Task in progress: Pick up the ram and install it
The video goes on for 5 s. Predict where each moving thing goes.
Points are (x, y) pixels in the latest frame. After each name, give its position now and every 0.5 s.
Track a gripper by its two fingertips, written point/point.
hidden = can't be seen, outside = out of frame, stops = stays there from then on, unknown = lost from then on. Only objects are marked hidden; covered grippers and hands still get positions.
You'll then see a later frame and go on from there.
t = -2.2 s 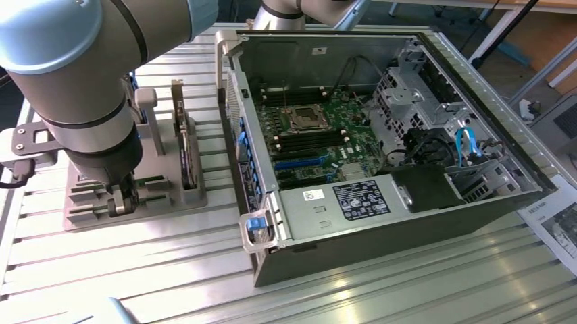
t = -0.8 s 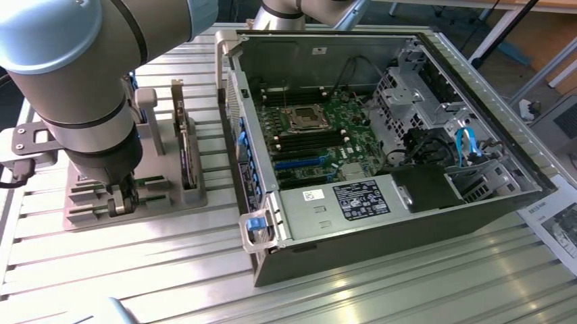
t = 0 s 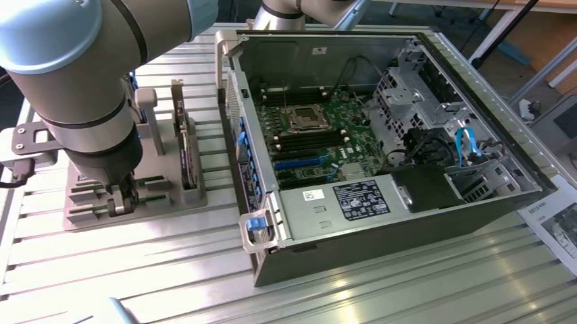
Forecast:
green RAM stick: (118, 205) (118, 205) (118, 205) (118, 205) (118, 205) (118, 205) (118, 204) (117, 203) (116, 202) (114, 198) (112, 193)
gripper: (113, 207)/(112, 209) (112, 207)/(112, 208) (112, 207)/(112, 208) (112, 207)/(112, 208) (113, 207)/(112, 208) (113, 207)/(112, 208) (112, 207)/(112, 208) (112, 205)/(111, 206) (111, 203)/(110, 204) (110, 200)/(109, 201) (108, 196)/(108, 197)

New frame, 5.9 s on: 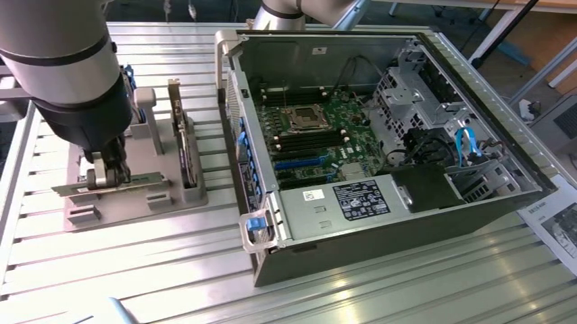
green RAM stick: (108, 184) (103, 178) (98, 169) (92, 158) (87, 149) (84, 145) (81, 140) (78, 135) (73, 128) (71, 123) (70, 122)
gripper: (102, 181)/(101, 182) (97, 171)/(96, 172) (92, 159)/(91, 160) (87, 147)/(86, 149) (82, 137)/(81, 138) (79, 131)/(79, 132) (78, 127)/(77, 128) (75, 121)/(75, 122) (72, 114)/(71, 115) (69, 107)/(68, 108) (69, 107)/(68, 108)

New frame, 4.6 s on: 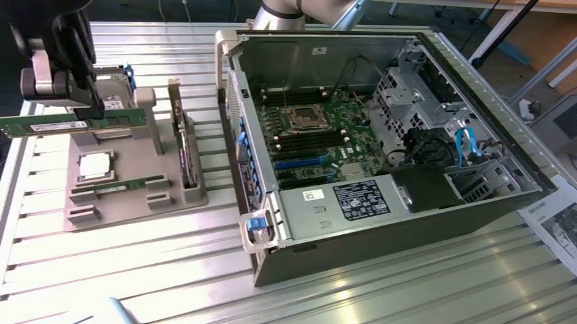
green RAM stick: (70, 122) (70, 122) (74, 122) (82, 122) (91, 122) (103, 123) (117, 123) (131, 124) (146, 125) (161, 125) (179, 125)
gripper: (69, 107)/(68, 108) (69, 107)/(68, 108) (69, 107)/(68, 108) (75, 107)/(74, 109) (81, 108)/(80, 109) (89, 110)/(89, 111) (100, 111)/(100, 112) (112, 113)/(111, 114) (125, 115)/(124, 116) (137, 117)/(137, 119) (151, 120)/(151, 121)

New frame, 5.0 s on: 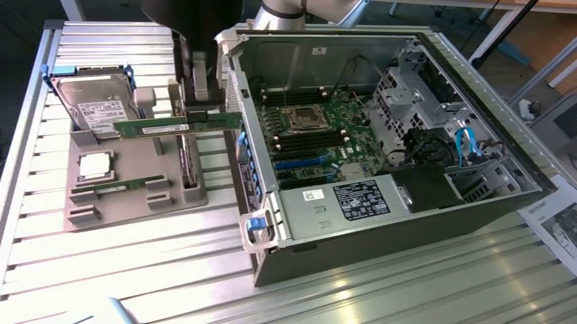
green RAM stick: (179, 125) (191, 126) (207, 126) (225, 127) (237, 127) (251, 127) (264, 127) (277, 128) (285, 129) (297, 129) (309, 129)
gripper: (151, 120)/(151, 121) (163, 122)/(162, 123) (175, 124)/(174, 125) (188, 126)/(188, 127) (201, 128)/(200, 129) (214, 130)/(214, 131) (226, 132)/(225, 133) (236, 134)/(236, 135) (246, 135)/(246, 136) (256, 137)/(256, 138) (269, 138)/(269, 140)

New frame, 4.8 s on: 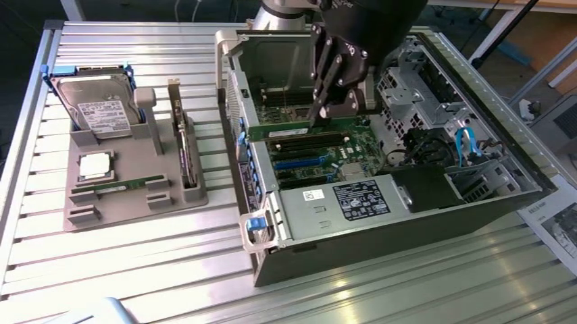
green RAM stick: (304, 129) (317, 129) (330, 130) (343, 130) (358, 130) (371, 131) (382, 131) (384, 131) (384, 131) (381, 124) (379, 121)
gripper: (263, 138)/(263, 139) (276, 139)/(276, 141) (295, 142)/(295, 143) (308, 144)/(308, 145) (328, 147)/(328, 148) (348, 149)/(348, 151) (360, 151)/(361, 153) (363, 152)/(363, 153) (363, 152)/(363, 153) (362, 149)/(362, 150) (359, 141)/(359, 143)

